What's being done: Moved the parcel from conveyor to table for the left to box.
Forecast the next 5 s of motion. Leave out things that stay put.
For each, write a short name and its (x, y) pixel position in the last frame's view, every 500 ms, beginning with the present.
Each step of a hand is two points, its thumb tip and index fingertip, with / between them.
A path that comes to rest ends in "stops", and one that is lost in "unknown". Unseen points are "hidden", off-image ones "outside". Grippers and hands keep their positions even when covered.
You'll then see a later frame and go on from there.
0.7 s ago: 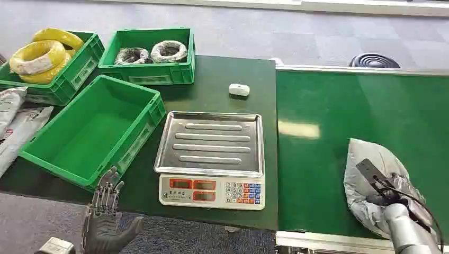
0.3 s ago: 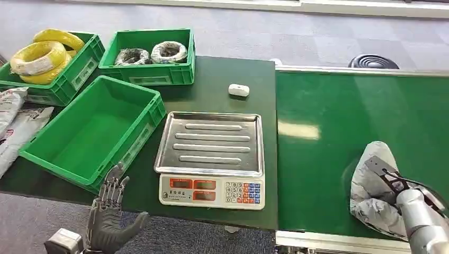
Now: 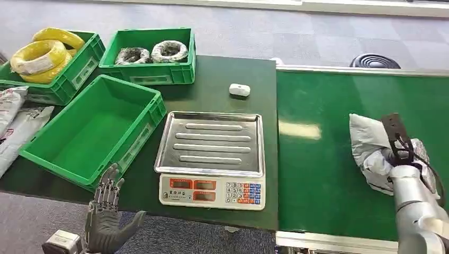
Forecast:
grey plastic parcel: (389, 156) (362, 105) (270, 105) (213, 132) (210, 142) (209, 143) (214, 142) (221, 141) (222, 131) (201, 99) (155, 111)
white plastic parcel: hidden hidden hidden (448, 140) (447, 142) (445, 145) (442, 147) (441, 152) (438, 159) (436, 162) (434, 165)
left robot hand: (142, 213)/(115, 165) (149, 210)/(122, 160) (158, 205)/(133, 155) (164, 203)/(141, 151) (171, 192)/(149, 140) (180, 176)/(159, 121) (213, 166)/(217, 116) (230, 155)/(232, 124) (230, 141)/(228, 119) (196, 106)/(190, 80) (153, 112)/(141, 86)
right robot hand: (384, 154)/(403, 140) (355, 112)/(375, 90) (273, 109)/(279, 80) (217, 128)/(211, 97) (217, 136)/(218, 97) (228, 139)/(241, 86) (278, 148)/(314, 93) (315, 162)/(373, 113) (322, 180)/(381, 137) (319, 185)/(375, 143) (321, 188)/(379, 150)

